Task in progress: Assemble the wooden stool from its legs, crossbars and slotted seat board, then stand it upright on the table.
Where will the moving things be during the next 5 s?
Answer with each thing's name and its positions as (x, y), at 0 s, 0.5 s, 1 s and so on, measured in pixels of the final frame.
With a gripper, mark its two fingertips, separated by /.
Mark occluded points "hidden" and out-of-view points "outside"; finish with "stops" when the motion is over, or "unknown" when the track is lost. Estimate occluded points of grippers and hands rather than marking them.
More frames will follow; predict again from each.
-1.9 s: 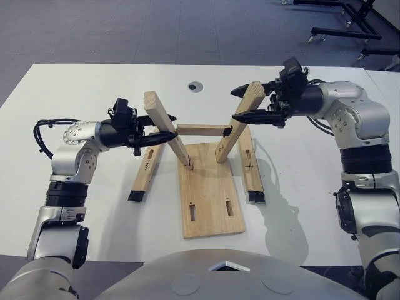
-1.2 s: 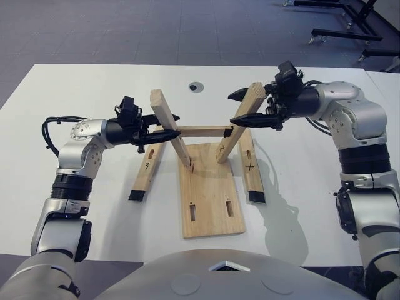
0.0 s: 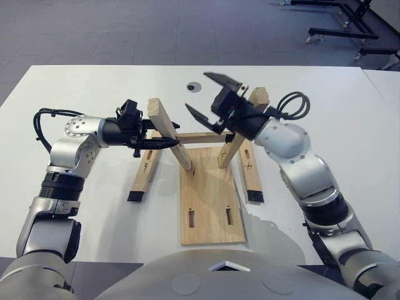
slotted wooden seat board: (210, 195) (214, 196) (219, 196) (216, 194) (214, 196) (211, 198) (209, 200) (205, 199) (201, 196) (187, 193) (194, 189)
wooden leg marked 1: (170, 134) (177, 135) (184, 136) (173, 136) (169, 136) (172, 137) (173, 136) (172, 134) (171, 131) (166, 121) (176, 118)
wooden leg marked 2: (242, 127) (247, 127) (252, 128) (245, 124) (245, 124) (248, 130) (250, 134) (246, 133) (240, 131) (234, 131) (242, 129)
wooden crossbar with black tip: (205, 137) (209, 139) (214, 141) (208, 139) (207, 139) (209, 142) (210, 144) (207, 143) (204, 139) (198, 135) (207, 133)
left gripper: (180, 127)/(180, 142) (186, 127)/(187, 142) (193, 126)/(194, 142) (182, 128)/(182, 144) (179, 130)/(178, 145) (181, 131)/(180, 147) (183, 132)/(181, 147) (184, 129)/(181, 145) (184, 126)/(182, 142) (184, 121)/(183, 148) (186, 110)/(192, 142)
right gripper: (203, 73)/(185, 104) (198, 84)/(188, 114) (193, 96)/(192, 125) (230, 41)/(219, 88) (266, 50)/(255, 84) (273, 90)/(268, 108) (270, 97)/(267, 114) (266, 99)/(261, 118) (259, 102)/(252, 122) (256, 103)/(249, 126) (264, 97)/(258, 121)

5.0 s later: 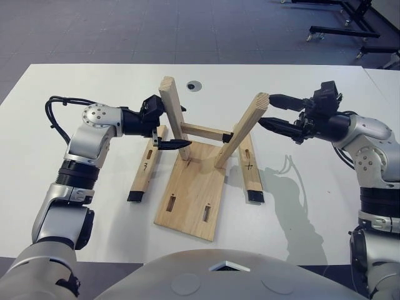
slotted wooden seat board: (194, 189) (194, 189) (194, 189) (194, 189) (194, 189) (199, 179) (207, 161) (202, 151) stops
wooden leg marked 1: (176, 118) (176, 118) (176, 118) (176, 118) (176, 118) (176, 111) (177, 98) (176, 89) stops
wooden leg marked 2: (242, 129) (242, 129) (242, 129) (242, 129) (242, 129) (240, 116) (236, 96) (234, 89) stops
wooden crossbar with black tip: (207, 133) (207, 133) (207, 133) (207, 133) (207, 133) (207, 122) (207, 106) (205, 97) stops
left gripper: (186, 110)/(192, 142) (163, 86)/(182, 115) (140, 62)/(171, 88) (116, 38)/(161, 61) (158, 126)/(180, 154) (176, 148)/(190, 175) (173, 117)/(190, 137) (164, 102)/(185, 121) (120, 77)/(153, 98) (64, 172)/(98, 169) (86, 165)/(105, 168)
right gripper: (264, 97)/(258, 121) (266, 92)/(259, 113) (267, 87)/(260, 106) (268, 81)/(261, 99) (228, 143)/(224, 159) (208, 158)/(203, 173) (206, 136)/(198, 150) (210, 126)/(203, 142) (228, 112)/(221, 128) (246, 119)/(234, 126) (241, 118)/(230, 125)

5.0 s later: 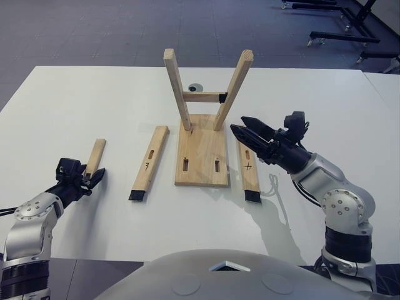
wooden crossbar with black tip: (94, 161) (112, 148) (171, 77) (201, 86) (198, 82) (207, 74) (239, 107) (266, 135) (266, 137) stops
left gripper: (86, 165)/(105, 168) (102, 156)/(114, 157) (153, 91)/(164, 100) (180, 99)/(191, 111) (177, 96)/(188, 107) (168, 91)/(182, 104) (130, 88)/(150, 96) (101, 86)/(125, 91) (108, 88)/(130, 93) (111, 90)/(133, 96) (112, 90)/(134, 96)
right gripper: (241, 118)/(230, 125) (239, 114)/(230, 122) (216, 84)/(210, 79) (201, 76)/(194, 69) (205, 73)/(200, 66) (216, 64)/(212, 58) (247, 98)/(242, 93) (273, 127)/(267, 124) (273, 129)/(267, 126) stops

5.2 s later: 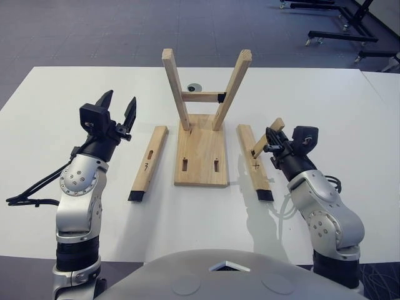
wooden crossbar with black tip: (267, 138) (266, 131) (265, 124) stops
wooden leg marked 4: (255, 163) (255, 155) (256, 148) (256, 143) stops
left gripper: (112, 90)/(135, 96) (111, 86)/(133, 92) (109, 82)/(132, 89) (109, 80)/(132, 87) (113, 81)/(135, 88) (117, 82)/(139, 90) (117, 84)/(138, 92) (117, 87)/(138, 94) (118, 90)/(139, 97) (119, 93)/(141, 100) (121, 93)/(142, 100)
right gripper: (274, 129)/(267, 127) (281, 108)/(270, 107) (289, 86)/(274, 87) (291, 74)/(273, 75) (284, 75)/(265, 76) (277, 76)/(258, 78) (298, 74)/(279, 73) (316, 79)/(298, 76) (293, 117)/(276, 117) (275, 142)/(258, 145) (267, 148)/(245, 153)

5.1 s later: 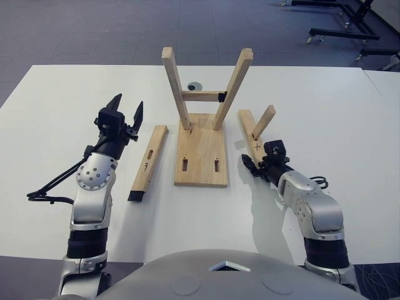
wooden crossbar with black tip: (264, 122) (261, 123) (258, 123) (362, 7) hidden (228, 1) (236, 13) (243, 25) (239, 39) (229, 43) (145, 16)
wooden leg marked 4: (256, 144) (253, 143) (251, 143) (312, 25) (229, 19) (189, 31) (182, 42) (175, 52) (161, 62) (154, 64) (100, 47)
left gripper: (121, 93)/(143, 101) (122, 99)/(143, 105) (123, 104)/(144, 110) (103, 69)/(126, 73) (158, 44)/(169, 53) (188, 53)/(199, 68) (174, 46)/(188, 56) (160, 40)/(176, 45) (174, 32)/(174, 41) (162, 36)/(163, 42) (91, 6)/(86, 8)
right gripper: (266, 149)/(242, 154) (266, 151)/(247, 156) (266, 154)/(251, 158) (317, 57)/(298, 54) (242, 26)/(223, 44) (205, 58)/(194, 79) (203, 72)/(194, 94) (202, 86)/(194, 108) (199, 102)/(193, 124) (194, 103)/(187, 126) (208, 124)/(205, 152)

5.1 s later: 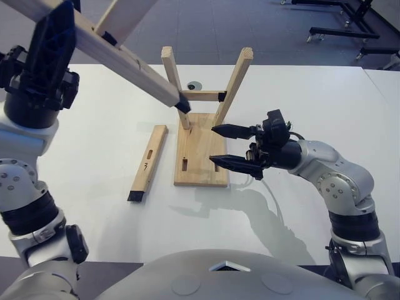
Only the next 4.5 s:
wooden crossbar with black tip: (128, 11) (204, 102) (208, 132) (209, 132) (210, 132) (215, 145) stops
wooden leg marked 3: (148, 163) (148, 163) (148, 163) (148, 163) (148, 163) (148, 163) (148, 163) (148, 163) (142, 155) (135, 145)
wooden leg marked 4: (89, 44) (146, 102) (165, 129) (169, 128) (173, 127) (174, 141) (174, 137) (174, 140) stops
left gripper: (76, 0)/(71, 1) (159, 89)/(169, 108) (175, 115)/(179, 132) (179, 116)/(182, 132) (182, 116)/(184, 132) (176, 132)/(186, 160) (169, 131)/(179, 155) (141, 135)/(163, 148) (131, 139)/(152, 147) (127, 143)/(143, 147)
right gripper: (211, 129)/(209, 157) (264, 88)/(248, 106) (273, 64)/(261, 79) (265, 67)/(255, 83) (258, 71)/(249, 88) (259, 66)/(249, 82) (261, 70)/(251, 85) (259, 92)/(248, 108) (262, 92)/(252, 107) (267, 87)/(257, 99)

